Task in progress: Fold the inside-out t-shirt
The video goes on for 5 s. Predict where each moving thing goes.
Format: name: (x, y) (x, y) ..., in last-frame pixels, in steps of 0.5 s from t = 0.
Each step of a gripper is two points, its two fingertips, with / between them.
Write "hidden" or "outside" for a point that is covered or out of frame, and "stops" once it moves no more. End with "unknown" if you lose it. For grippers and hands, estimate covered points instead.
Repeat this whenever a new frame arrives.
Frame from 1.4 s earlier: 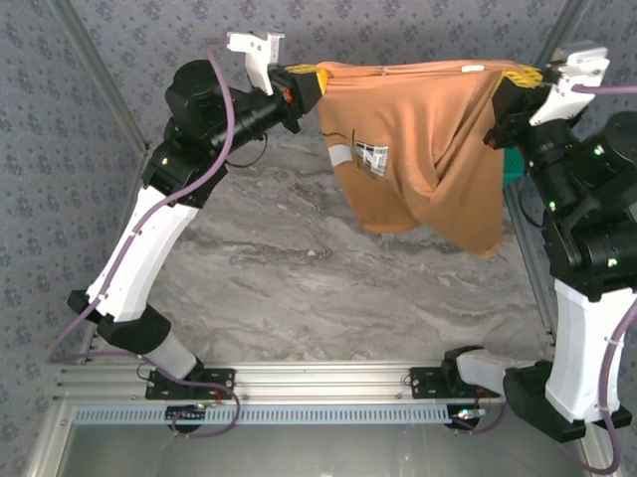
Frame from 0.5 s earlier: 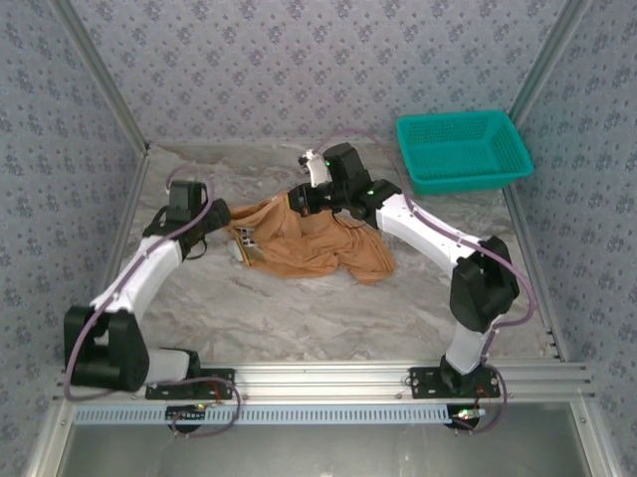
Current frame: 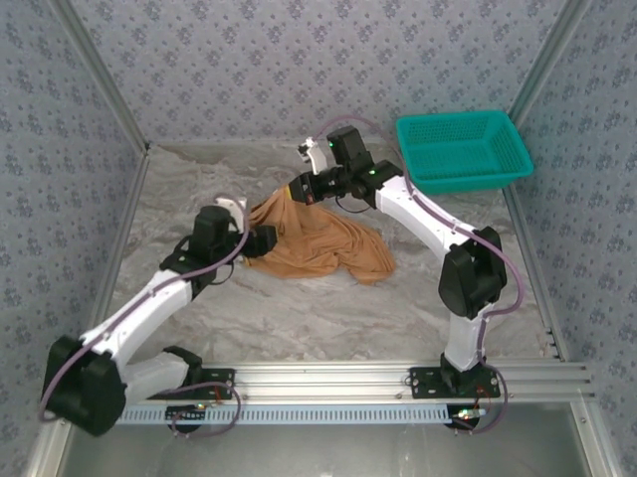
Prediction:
orange t-shirt: (314, 241) (314, 242) (314, 243) (315, 244) (328, 249) (343, 256) stops
robot's left gripper: (249, 229)/(272, 229) (280, 216)/(280, 216) (278, 213)/(278, 213) (275, 213)/(275, 213) (275, 211)/(275, 211) (273, 233)/(287, 233) (292, 238)/(312, 248) (323, 231)/(323, 231) (320, 237)/(320, 237) (296, 230)/(297, 230) (279, 232)/(298, 236)
robot's right gripper: (287, 193)/(288, 193) (293, 183)/(294, 183) (311, 217)/(326, 212) (297, 228)/(305, 226) (344, 193)/(344, 193) (315, 222)/(316, 222) (319, 217)/(319, 217) (349, 215)/(366, 212) (333, 244)/(343, 240) (337, 231)/(337, 231) (333, 234)/(333, 233)

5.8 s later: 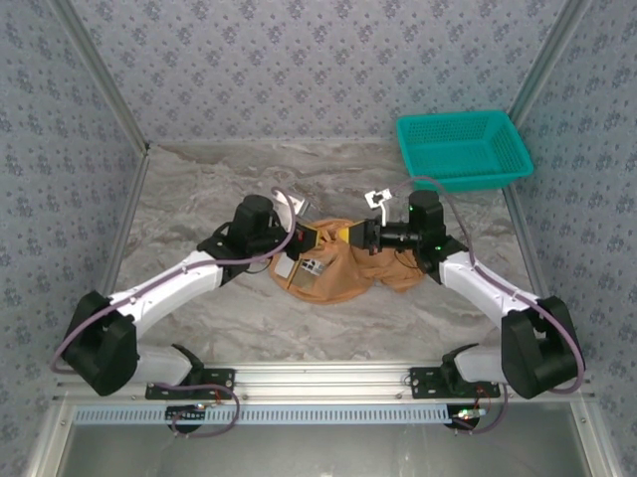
robot's left gripper: (319, 233)/(319, 233) (312, 231)/(312, 231) (312, 229)/(312, 229) (312, 228)/(312, 228) (301, 225)/(301, 225) (285, 221)/(300, 225) (313, 241)/(323, 249) (328, 231)/(328, 231) (320, 232)/(320, 232) (291, 226)/(302, 230) (305, 228)/(321, 238)
robot's right gripper: (340, 232)/(340, 232) (347, 229)/(351, 228) (336, 248)/(343, 241) (321, 246)/(325, 242) (342, 235)/(343, 234) (337, 228)/(337, 228) (336, 225)/(336, 225) (341, 220)/(341, 220) (349, 218)/(349, 218) stops

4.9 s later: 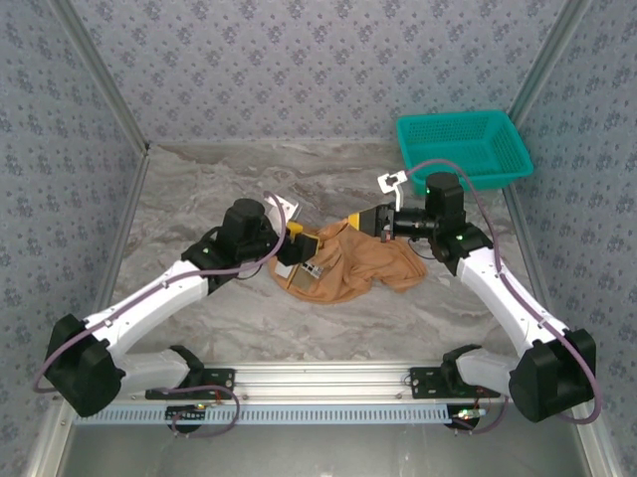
robot's left gripper: (302, 230)/(318, 240) (328, 232)/(329, 233) (326, 226)/(326, 226) (323, 225)/(323, 225) (323, 226)/(323, 226) (323, 225)/(323, 225) (308, 227)/(308, 227) (297, 245)/(305, 246) (302, 249)/(319, 259) (313, 252)/(327, 261) (340, 258)/(340, 258)
robot's right gripper: (350, 219)/(350, 219) (350, 223)/(351, 223) (358, 224)/(366, 222) (344, 238)/(359, 242) (340, 232)/(349, 236) (334, 235)/(345, 240) (349, 240)/(349, 241) (340, 243)/(341, 243) (333, 244)/(333, 244) (334, 243)/(334, 243) (351, 241)/(351, 241)

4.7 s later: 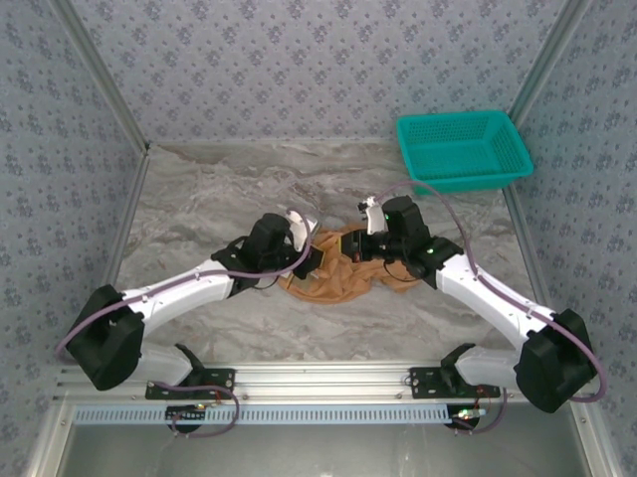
robot's left gripper: (322, 253)/(323, 254) (338, 259)/(338, 260) (309, 234)/(318, 238) (293, 242)/(310, 248) (319, 243)/(319, 243) (324, 245)/(324, 245) (325, 244)/(325, 244) (329, 242)/(332, 243) (314, 239)/(328, 243) (304, 230)/(327, 238) (310, 230)/(320, 234)

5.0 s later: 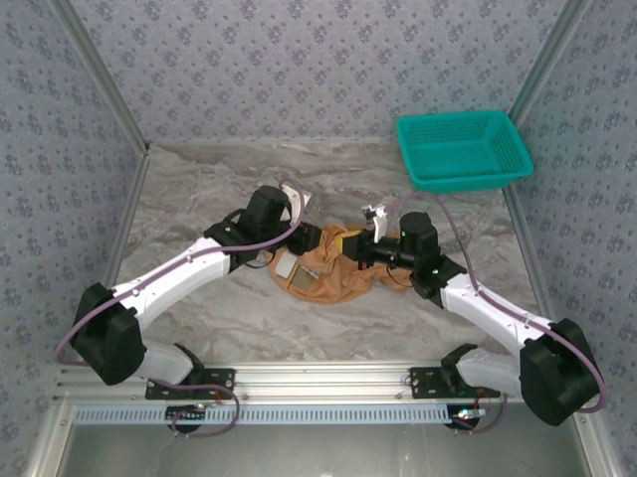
orange t-shirt: (340, 261) (338, 260) (339, 260) (342, 260) (344, 260) (344, 260) (344, 261) (340, 264) (335, 271) (335, 271) (333, 242)
robot's left gripper: (310, 231)/(320, 234) (314, 231)/(314, 231) (288, 212)/(288, 212) (305, 218)/(316, 223) (334, 255)/(351, 259) (340, 252)/(354, 253) (320, 238)/(320, 238) (303, 252)/(309, 254) (268, 238)/(293, 239) (279, 229)/(303, 228) (298, 220)/(298, 220)
robot's right gripper: (337, 240)/(337, 239) (341, 240)/(341, 240) (357, 221)/(358, 221) (356, 221)/(356, 221) (354, 224)/(354, 224) (353, 224)/(354, 223) (361, 226)/(362, 226) (348, 249)/(348, 249) (344, 269)/(356, 263) (368, 243)/(392, 241) (384, 226)/(385, 226)

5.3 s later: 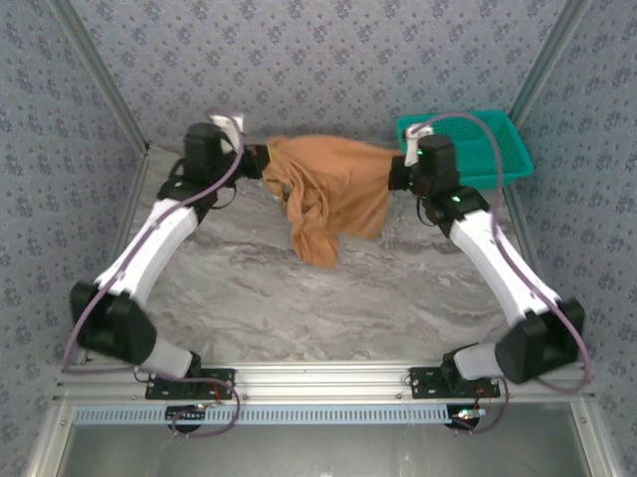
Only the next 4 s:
orange t-shirt: (329, 189) (334, 232) (338, 245) (334, 243) (332, 243) (335, 243) (336, 242) (336, 241) (330, 229)
robot's left gripper: (269, 151)/(269, 151) (289, 239)/(289, 239) (304, 233)/(304, 233) (293, 229)/(293, 229) (255, 225)/(278, 226) (319, 268)/(336, 270) (325, 257)/(333, 258) (307, 237)/(307, 237) (281, 204)/(281, 204)
robot's right gripper: (398, 161)/(398, 161) (411, 235)/(419, 236) (320, 279)/(336, 266) (333, 263)/(333, 262) (338, 251)/(339, 250) (339, 241)/(339, 240) (342, 239)/(342, 239) (355, 233)/(355, 233) (356, 217)/(356, 217)

